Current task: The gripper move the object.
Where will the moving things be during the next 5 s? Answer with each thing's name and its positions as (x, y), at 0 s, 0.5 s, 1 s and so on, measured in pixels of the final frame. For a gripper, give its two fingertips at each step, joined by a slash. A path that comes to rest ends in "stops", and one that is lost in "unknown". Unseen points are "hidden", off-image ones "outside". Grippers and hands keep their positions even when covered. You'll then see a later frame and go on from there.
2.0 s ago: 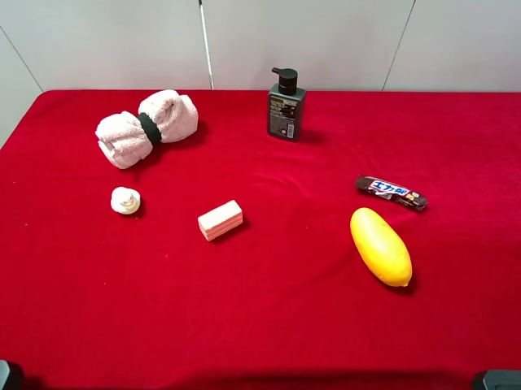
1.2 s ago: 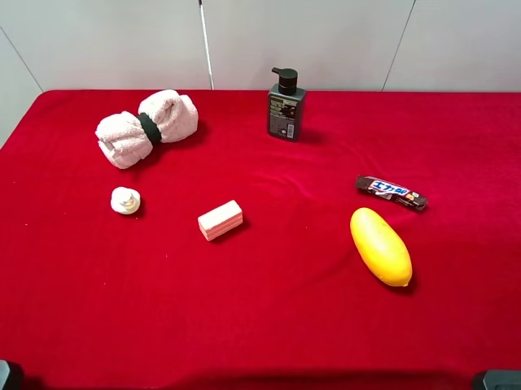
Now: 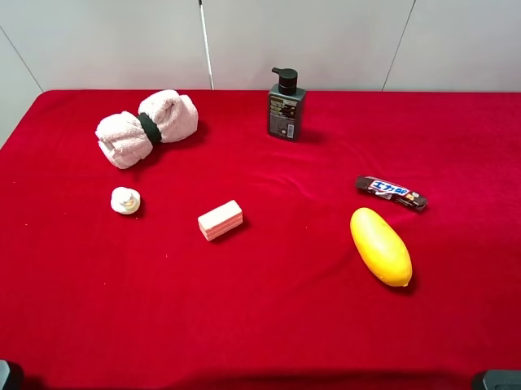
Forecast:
right gripper: outside outside outside outside (401, 135)/(410, 119) (393, 150)/(403, 133) (385, 164)/(395, 146) (375, 177)/(386, 158) (370, 195)/(382, 175) (368, 208)/(381, 188) (368, 211)/(381, 191)

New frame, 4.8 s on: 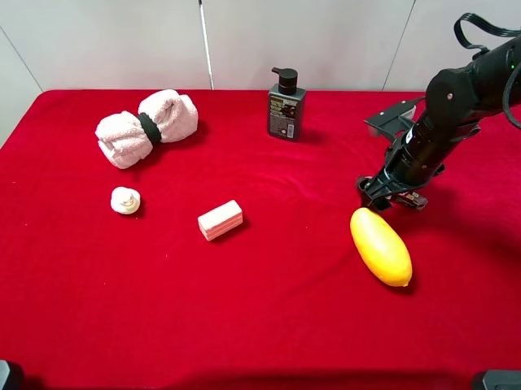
brown Snickers chocolate bar: (392, 193) (392, 193) (392, 193) (386, 194) (383, 194) (388, 190) (396, 184) (390, 173) (369, 142) (330, 111) (286, 97)
right gripper: (368, 211)/(381, 191) (368, 211)/(381, 191) (369, 209)/(380, 192) (369, 205)/(377, 193) (369, 203)/(376, 193) (373, 199)/(380, 190) (380, 195)/(387, 185) (375, 187)/(382, 176) (353, 156)/(360, 145) (312, 122)/(320, 112) (266, 106)/(274, 97)

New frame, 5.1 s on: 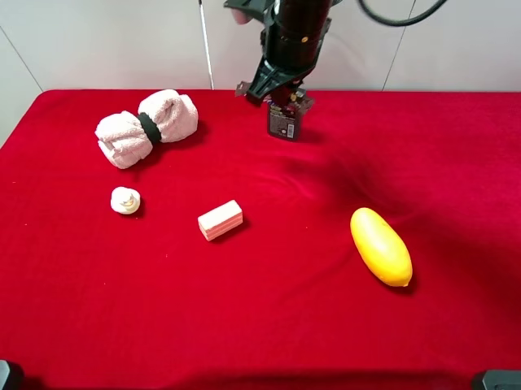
brown Snickers chocolate bar: (274, 97) (252, 124) (246, 148) (245, 160) (247, 165) (248, 168) stops
right gripper: (255, 105)/(262, 96) (233, 133)/(240, 124) (227, 159)/(235, 149) (227, 172)/(235, 161) (228, 177)/(235, 166) (229, 180)/(236, 169) (229, 181)/(237, 168) (228, 172)/(238, 167) (228, 160)/(239, 165) (257, 161)/(267, 170) (294, 167)/(304, 177)

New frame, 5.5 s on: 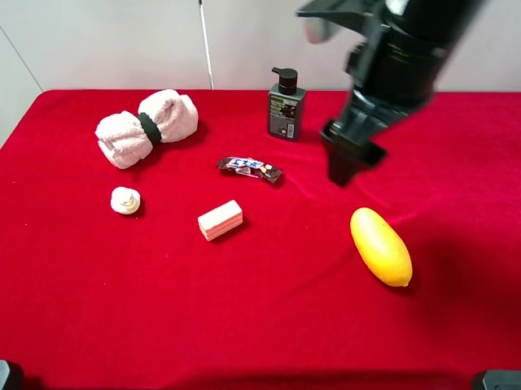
right gripper: (334, 172)/(343, 184) (403, 239)/(401, 249) (437, 293)/(449, 303) (468, 300)/(478, 312) (497, 294)/(506, 310) outside outside outside outside outside outside

